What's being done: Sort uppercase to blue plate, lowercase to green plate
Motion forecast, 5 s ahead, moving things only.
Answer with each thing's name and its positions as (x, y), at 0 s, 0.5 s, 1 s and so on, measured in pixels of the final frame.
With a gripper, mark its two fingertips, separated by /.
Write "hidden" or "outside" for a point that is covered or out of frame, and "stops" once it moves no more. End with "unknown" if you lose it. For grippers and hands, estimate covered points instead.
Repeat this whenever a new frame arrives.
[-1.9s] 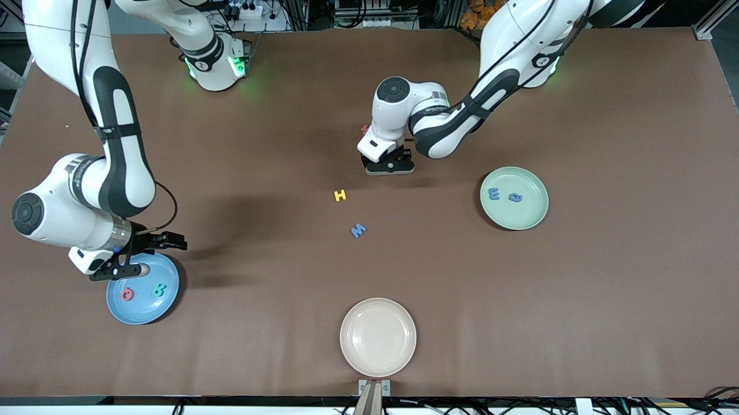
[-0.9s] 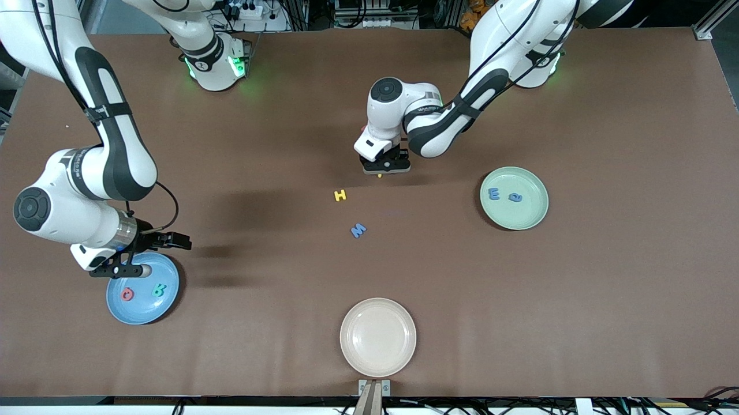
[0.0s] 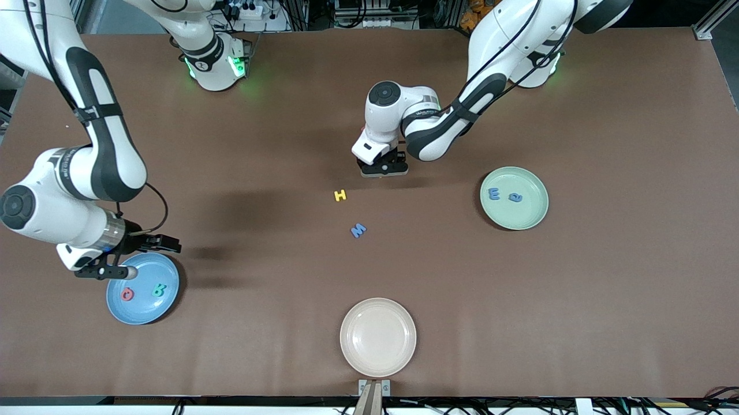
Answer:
robot's left gripper: (371, 174)/(387, 173) (372, 173)/(384, 173) (373, 176)/(381, 176) (376, 182)/(383, 181) (390, 189)/(398, 189) (428, 190)/(437, 191) (480, 192)/(490, 192) (512, 204)/(521, 205) (520, 200)/(528, 201) (523, 195)/(531, 197) (525, 197)/(533, 198)
robot's right gripper: (148, 249)/(179, 249) (133, 251)/(164, 253) (127, 251)/(157, 254) (144, 255)/(175, 256) (195, 255)/(227, 254) (269, 233)/(300, 229) (315, 209)/(344, 203) (324, 203)/(352, 194) stops

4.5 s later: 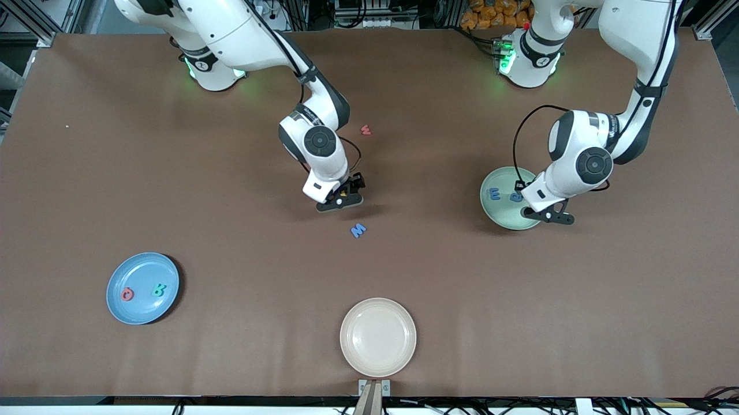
yellow uppercase H: (339, 195) hidden hidden hidden hidden hidden hidden (142, 276) (147, 284) stops
robot's left gripper: (523, 196)/(532, 197) (525, 197)/(533, 198) (524, 197)/(539, 200) (526, 202)/(545, 206) (519, 201)/(539, 202) (477, 192)/(498, 192) (442, 178)/(463, 177) (410, 158)/(431, 156) (385, 149)/(405, 147) (365, 142)/(383, 139) (359, 133)/(376, 129)
robot's right gripper: (327, 197)/(355, 191) (325, 199)/(353, 193) (331, 200)/(347, 197) (334, 201)/(344, 199) (308, 218)/(319, 218) (247, 253)/(259, 251) (164, 272)/(177, 268) (127, 279)/(140, 274) (114, 286)/(144, 272) stops

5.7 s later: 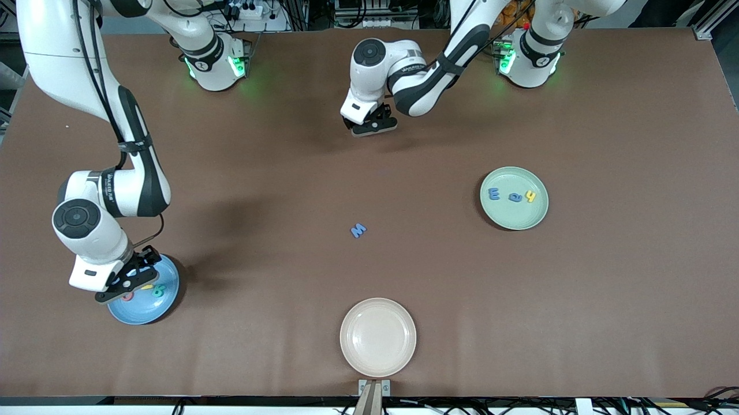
robot's left gripper: (356, 130)/(373, 127) (360, 133)/(376, 130) (360, 130)/(375, 126) (360, 132)/(375, 129) (361, 133)/(373, 129) (360, 133)/(372, 130) (361, 133)/(371, 130) (362, 133)/(369, 131) (357, 144)/(365, 142) (358, 163)/(367, 161) (380, 170)/(389, 169)
robot's right gripper: (114, 285)/(149, 269) (115, 284)/(150, 268) (114, 284)/(149, 268) (114, 284)/(149, 268) (114, 284)/(150, 268) (119, 283)/(155, 269) (122, 283)/(159, 270) (122, 283)/(159, 270) (129, 283)/(165, 271) (167, 277)/(203, 271) (183, 274)/(218, 271)

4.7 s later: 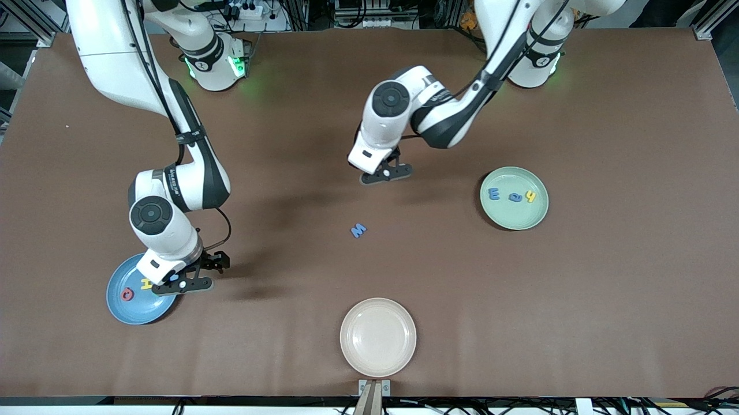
robot's left gripper: (365, 168)/(374, 166) (398, 168)/(408, 167) (435, 170)/(445, 169) (471, 178)/(481, 178) (500, 179)/(510, 179) (510, 187)/(519, 187) (514, 183)/(523, 183) (512, 184)/(520, 184) (505, 181)/(514, 181) (500, 181)/(518, 180) (496, 185)/(525, 184)
robot's right gripper: (184, 274)/(219, 271) (185, 273)/(219, 272) (224, 263)/(256, 270) (277, 249)/(303, 264) (312, 238)/(332, 259) (342, 225)/(359, 248) (346, 213)/(366, 233) (347, 218)/(367, 238) (347, 220)/(367, 240) (354, 229)/(362, 236) (344, 241)/(353, 248)

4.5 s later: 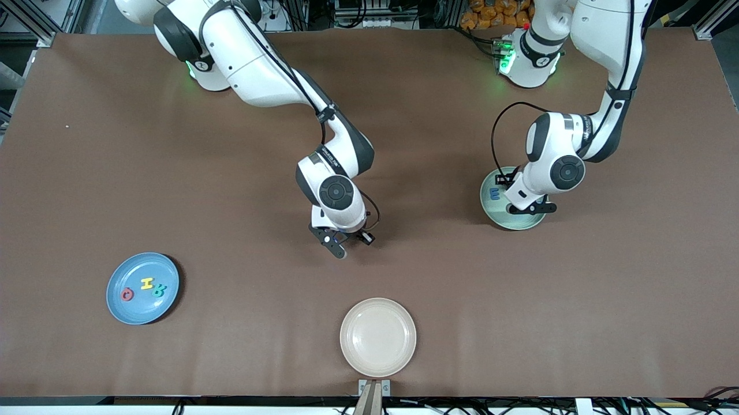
robot's left gripper: (500, 181)/(517, 180) (496, 184)/(524, 183) (505, 186)/(535, 185) (541, 183)/(572, 183) (574, 176)/(607, 176) (600, 167)/(636, 168) (622, 159)/(661, 161) (647, 160)/(692, 160) (667, 165)/(716, 164) (641, 164)/(692, 166) (628, 159)/(681, 162)
robot's right gripper: (354, 229)/(362, 236) (348, 238)/(356, 245) (297, 274)/(306, 281) (226, 296)/(237, 300) (162, 296)/(174, 296) (129, 296)/(151, 293) (121, 296)/(155, 292) (120, 271)/(152, 267) (135, 228)/(167, 223) (84, 219)/(123, 215) (18, 185)/(67, 180)

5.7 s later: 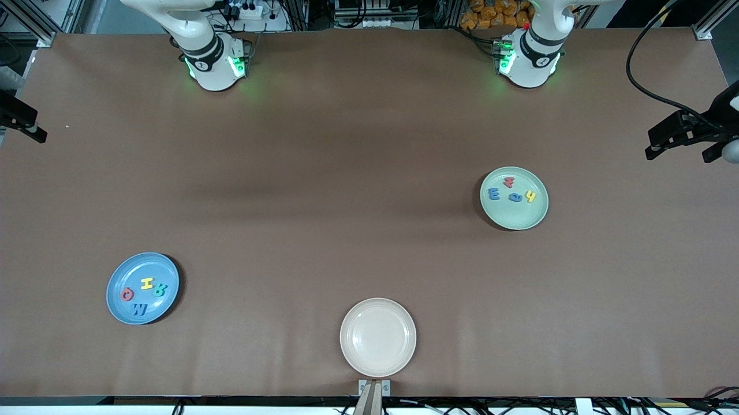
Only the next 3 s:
robot's left gripper: (648, 157)/(700, 159) (645, 158)/(697, 160) (646, 158)/(698, 160) (643, 158)/(694, 160) (641, 153)/(691, 154) stops

